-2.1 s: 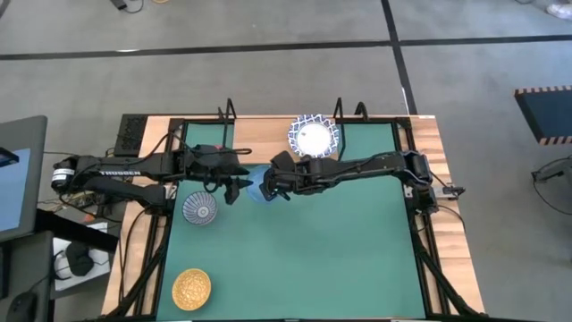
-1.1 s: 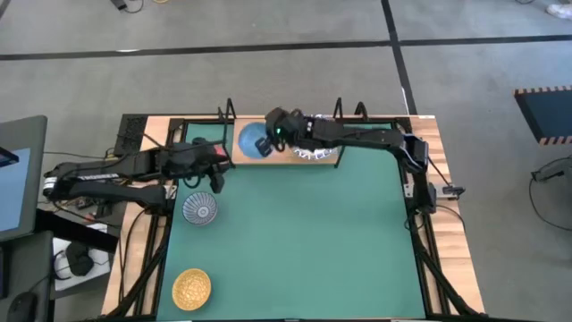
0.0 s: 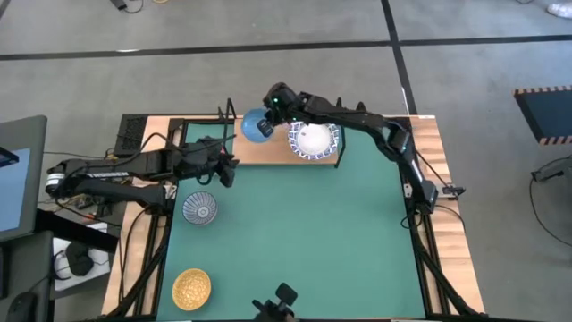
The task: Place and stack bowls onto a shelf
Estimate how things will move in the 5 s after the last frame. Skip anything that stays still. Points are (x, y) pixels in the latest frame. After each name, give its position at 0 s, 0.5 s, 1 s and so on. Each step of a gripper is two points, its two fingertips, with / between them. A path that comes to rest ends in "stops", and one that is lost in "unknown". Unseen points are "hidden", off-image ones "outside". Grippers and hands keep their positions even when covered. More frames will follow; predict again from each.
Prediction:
red patterned bowl: (212, 160) (212, 160) (212, 160) (212, 160) (211, 160) (210, 158) (209, 159) (202, 144) (206, 119) (228, 113) (235, 109)
robot's left gripper: (236, 157)/(239, 161) (233, 153)/(237, 156) (217, 150)/(222, 151) (201, 140)/(207, 139) (201, 152)/(205, 152) (197, 164)/(200, 164) (194, 163)/(194, 163) (189, 141)/(189, 141) (192, 110)/(192, 110) (214, 98)/(214, 98) (222, 91)/(222, 91)
robot's right gripper: (265, 117)/(266, 116) (264, 128)/(266, 127) (266, 125)/(271, 120) (258, 115)/(265, 108) (267, 89)/(275, 83) (269, 91)/(276, 84) (268, 91)/(276, 84) (258, 103)/(264, 95) (250, 106)/(255, 97) (247, 98)/(253, 89) (248, 102)/(254, 92)

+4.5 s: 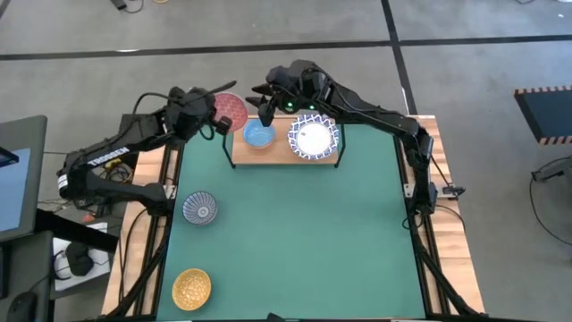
red patterned bowl: (228, 113) (235, 109) (246, 112) (255, 115) (259, 120) (259, 127) stops
robot's left gripper: (214, 98)/(214, 98) (222, 91)/(222, 91) (232, 96)/(233, 96) (245, 104)/(249, 108) (221, 89)/(233, 97) (214, 101)/(226, 107) (216, 109)/(228, 116) (214, 114)/(226, 120) (204, 164)/(214, 171) (190, 190)/(200, 196) (194, 196)/(198, 198)
robot's right gripper: (247, 98)/(253, 89) (248, 102)/(254, 92) (254, 102)/(259, 93) (266, 102)/(267, 100) (263, 105)/(264, 104) (265, 117)/(266, 117) (266, 121)/(269, 119) (264, 121)/(271, 115) (265, 125)/(270, 119) (269, 110)/(274, 104) (271, 115)/(276, 109)

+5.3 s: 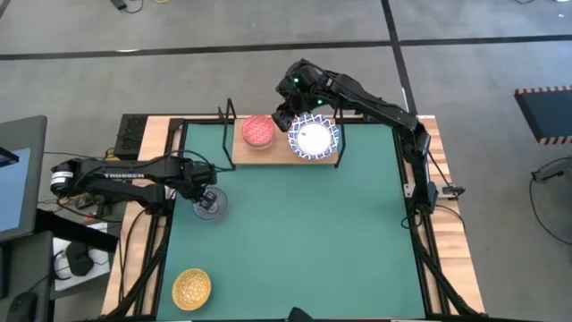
navy and white striped bowl: (210, 204) (226, 176) (241, 154) (253, 149) (257, 144) (258, 134) (260, 128) stops
robot's left gripper: (197, 197)/(198, 197) (216, 160)/(216, 160) (236, 133)/(236, 133) (246, 133)/(246, 133) (254, 136)/(255, 138) (232, 126)/(236, 130) (224, 131)/(229, 135) (223, 130)/(229, 134) (222, 134)/(227, 138) (216, 140)/(222, 144) (213, 169)/(218, 173)
robot's right gripper: (272, 117)/(277, 112) (261, 146)/(265, 138) (255, 146)/(261, 132) (265, 146)/(270, 134) (272, 133)/(273, 131) (264, 113)/(265, 112) (270, 119)/(274, 118) (268, 118)/(274, 116) (267, 129)/(270, 127) (271, 120)/(275, 117) (276, 124)/(279, 121)

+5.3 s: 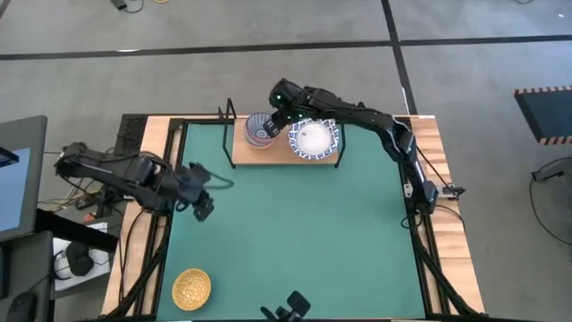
yellow patterned bowl: (191, 289) (191, 289) (191, 289) (191, 289) (192, 285) (201, 250) (220, 187) (238, 151) (254, 139) (265, 119) (267, 114)
robot's left gripper: (210, 195)/(214, 200) (206, 229)/(209, 234) (199, 251)/(202, 255) (195, 265)/(196, 270) (190, 263)/(191, 270) (198, 240)/(198, 240) (209, 173)/(209, 173) (227, 133)/(227, 133) (242, 121)/(242, 121) (249, 121)/(250, 122) (235, 117)/(238, 119)
robot's right gripper: (274, 121)/(277, 118) (247, 135)/(250, 131) (252, 140)/(254, 136) (249, 130)/(251, 127) (249, 126)/(254, 119) (253, 124)/(259, 117) (253, 135)/(259, 127) (249, 139)/(255, 127) (265, 131)/(270, 123) (273, 111)/(274, 110) (275, 109)/(276, 109)

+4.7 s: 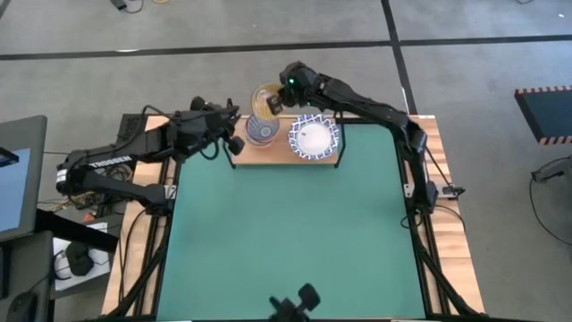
yellow patterned bowl: (268, 102) (265, 123) (264, 122) (260, 124) stops
robot's left gripper: (238, 111)/(241, 114) (236, 120)/(239, 123) (240, 123)/(243, 126) (239, 121)/(241, 124) (238, 123)/(240, 125) (236, 124)/(239, 126) (235, 113)/(236, 114) (225, 137)/(225, 137) (215, 140)/(215, 140) (230, 155)/(230, 155) (226, 159)/(226, 159)
robot's right gripper: (277, 95)/(278, 95) (273, 115)/(275, 114) (272, 114)/(278, 111) (271, 122)/(276, 119) (272, 125)/(277, 122) (272, 119)/(278, 115) (279, 117)/(280, 114) (285, 158)/(285, 158) (287, 162)/(287, 162) (337, 168)/(337, 167) (355, 169)/(355, 169)

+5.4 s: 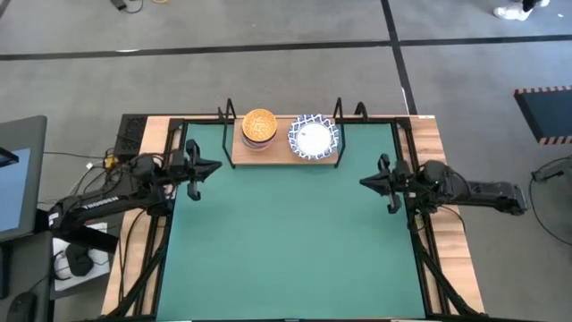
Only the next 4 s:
robot's left gripper: (222, 163)/(222, 163) (219, 172)/(219, 172) (223, 184)/(223, 184) (225, 192)/(225, 192) (227, 195)/(227, 195) stops
robot's right gripper: (360, 181)/(360, 181) (364, 194)/(364, 194) (366, 198)/(366, 198) (362, 202)/(362, 202) (361, 204)/(360, 204) (364, 209)/(364, 209) stops

